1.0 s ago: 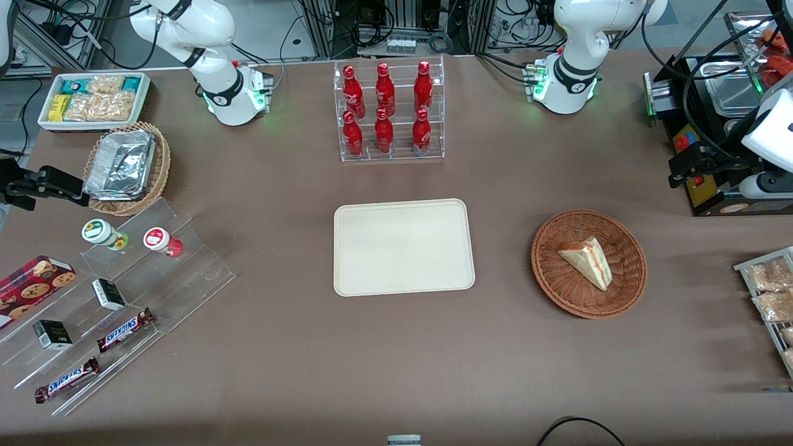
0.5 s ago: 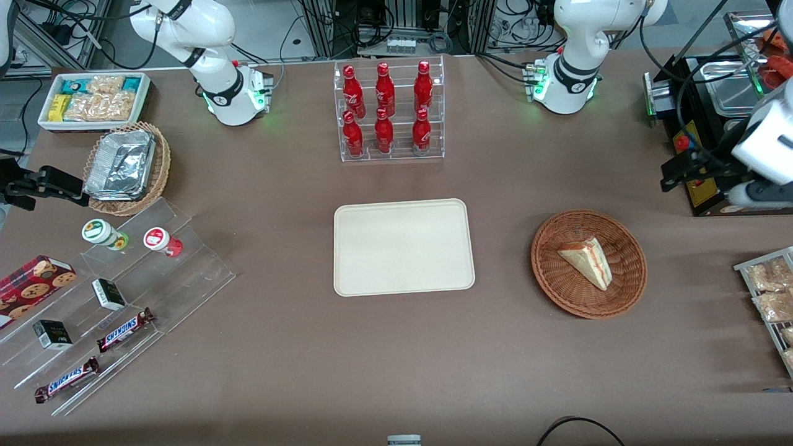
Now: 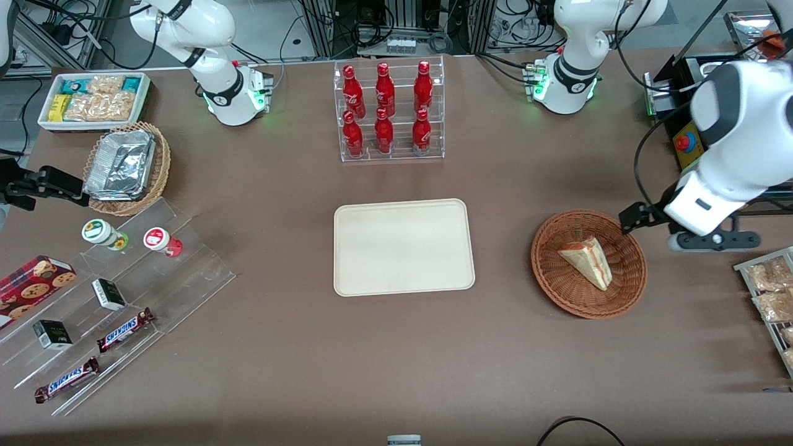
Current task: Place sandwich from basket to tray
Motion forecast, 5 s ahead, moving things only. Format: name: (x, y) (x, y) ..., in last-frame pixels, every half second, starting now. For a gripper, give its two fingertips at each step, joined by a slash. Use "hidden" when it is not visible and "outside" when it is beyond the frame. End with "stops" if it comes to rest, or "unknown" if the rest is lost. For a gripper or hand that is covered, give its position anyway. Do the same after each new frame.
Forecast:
triangular sandwich: (589, 261) (589, 261) (589, 261) (589, 262) (589, 263) (589, 263) (570, 256) (495, 246) (438, 240) (406, 237) (404, 237)
gripper: (625, 231)/(668, 230) (600, 242)/(634, 231) (585, 247)/(615, 233) (577, 255)/(606, 241) (576, 257)/(599, 245) (584, 256)/(593, 252) (581, 239)/(588, 238) (490, 224)/(496, 223) (426, 222)/(432, 222) (402, 219)/(408, 219) (400, 220)/(405, 221)

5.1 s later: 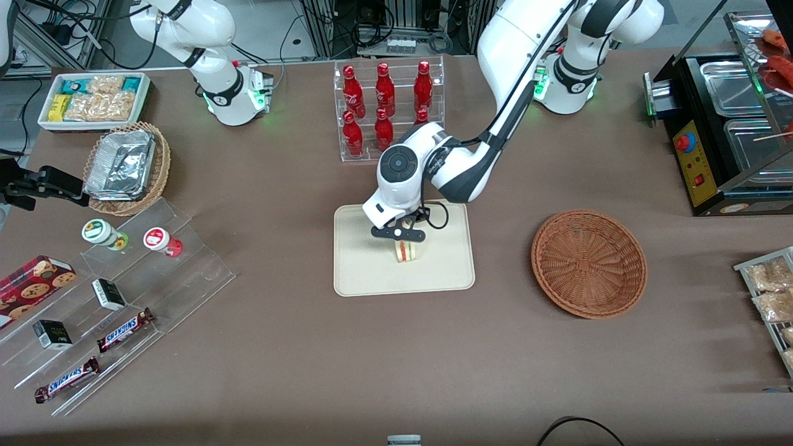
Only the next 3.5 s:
gripper: (402, 221)/(407, 222) (399, 222)/(411, 223) (392, 219)/(426, 222) (452, 211)/(494, 206) (542, 188)/(589, 183) (620, 174)/(669, 171) (644, 172)/(692, 168) (658, 171)/(709, 170)

